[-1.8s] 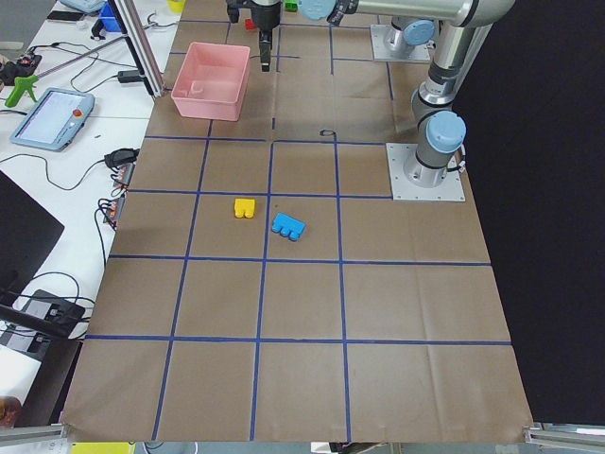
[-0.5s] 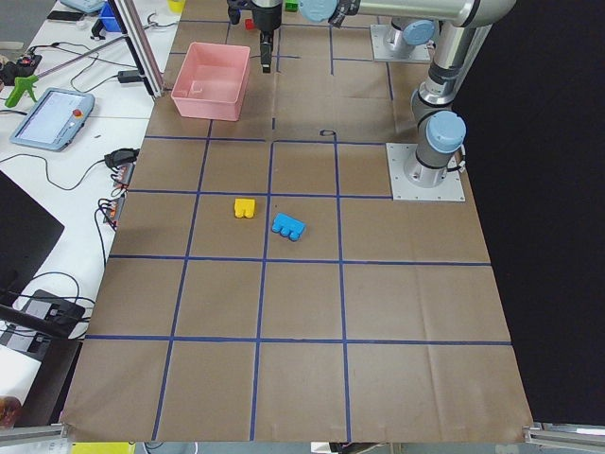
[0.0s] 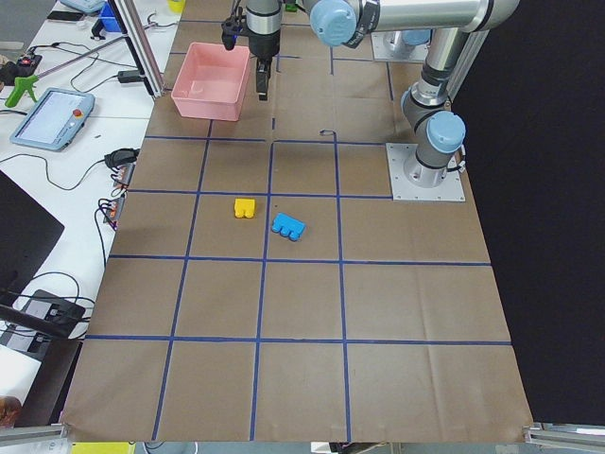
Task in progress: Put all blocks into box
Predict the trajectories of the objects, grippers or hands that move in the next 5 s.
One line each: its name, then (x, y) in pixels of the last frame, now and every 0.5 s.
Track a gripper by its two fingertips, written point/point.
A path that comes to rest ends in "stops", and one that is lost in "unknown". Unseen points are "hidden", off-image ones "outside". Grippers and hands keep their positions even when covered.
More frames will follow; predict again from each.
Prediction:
robot's left gripper: (263, 100)/(267, 78) (279, 161)/(289, 136) (297, 188)/(312, 162) (299, 199)/(314, 176) (300, 211)/(313, 189) (290, 224)/(302, 202) (283, 233)/(294, 211) (278, 236)/(289, 215) stops
robot's right gripper: outside outside outside outside outside outside outside (290, 3)/outside (292, 7)/outside stops

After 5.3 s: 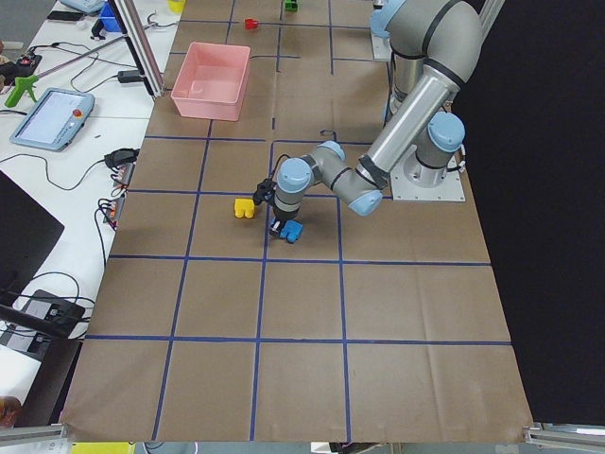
blue block: (286, 229) (266, 206) (241, 151) (220, 104) (213, 90) (212, 93) (212, 95) (212, 96) (212, 96) hidden hidden
green block: (291, 5) (291, 5) (291, 5) (291, 3) hidden hidden hidden hidden hidden hidden (221, 85)
robot's left gripper: (277, 233)/(285, 220) (254, 212)/(263, 197) (231, 160)/(237, 144) (215, 115)/(215, 100) (202, 80)/(201, 67) (202, 85)/(200, 74) (204, 88)/(201, 73) (197, 83)/(194, 65) (192, 101)/(191, 82) (197, 145)/(201, 123) (217, 192)/(222, 168)
robot's right gripper: (295, 8)/outside (294, 7)/outside (293, 8)/outside (294, 7)/(294, 0) outside outside outside outside (234, 6)/(239, 2) (219, 43)/(226, 39) (213, 50)/(223, 45)

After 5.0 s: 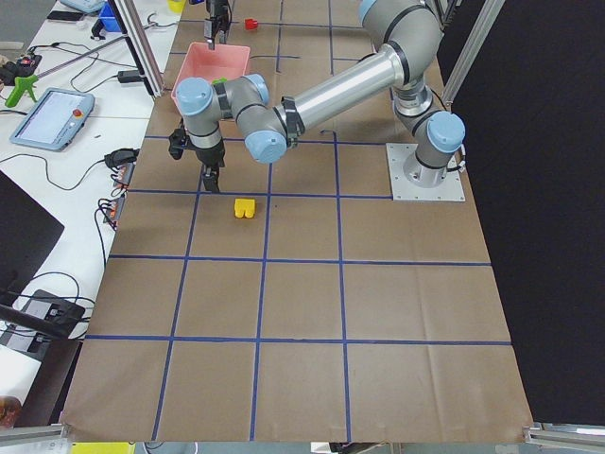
yellow block: (245, 208) (245, 208) (245, 208) (245, 208) (245, 208) (245, 208) (246, 207) (230, 179) (213, 140) (206, 102) (205, 76)
red block: (251, 24) (251, 24) (251, 24) (251, 24) (251, 24) (251, 24) (251, 24) (248, 21) (245, 12) hidden hidden
robot's left gripper: (217, 192)/(222, 168) (235, 210)/(239, 187) (243, 213)/(247, 191) (243, 215)/(249, 193) (243, 218)/(249, 196) (243, 219)/(248, 200) (243, 217)/(247, 202) (231, 201)/(236, 187) (211, 151)/(214, 137) (203, 99)/(203, 86) (208, 86)/(207, 74)
robot's right gripper: (213, 50)/(223, 45) (213, 25)/(222, 19) outside (243, 5)/outside (250, 20)/(249, 8) (253, 27)/(251, 15) (254, 31)/(252, 20) (252, 30)/(252, 25) (246, 17)/(245, 13) outside (245, 3)/outside

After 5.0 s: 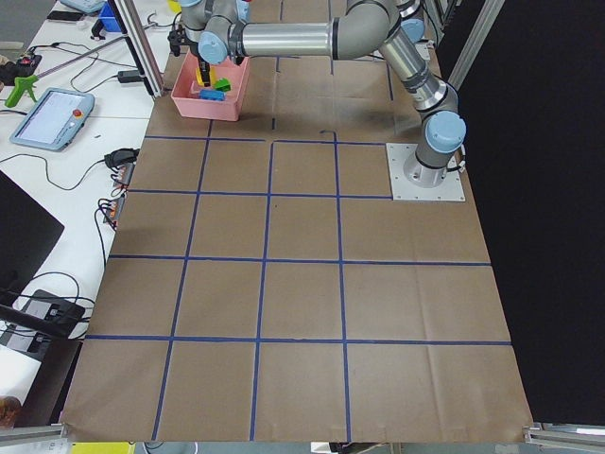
yellow block: (205, 76) (202, 89) (200, 97) stops
robot's left gripper: (208, 86)/(207, 74) (206, 85)/(204, 70) (197, 93)/(196, 74) (214, 97)/(214, 77) (255, 81)/(255, 61) (269, 75)/(269, 55) stops
robot's right gripper: (245, 3)/outside (245, 18)/(248, 15) (234, 33)/(239, 31) (217, 55)/(223, 54) (214, 56)/(227, 53) (226, 38)/(235, 30) (255, 8)/outside outside outside stops

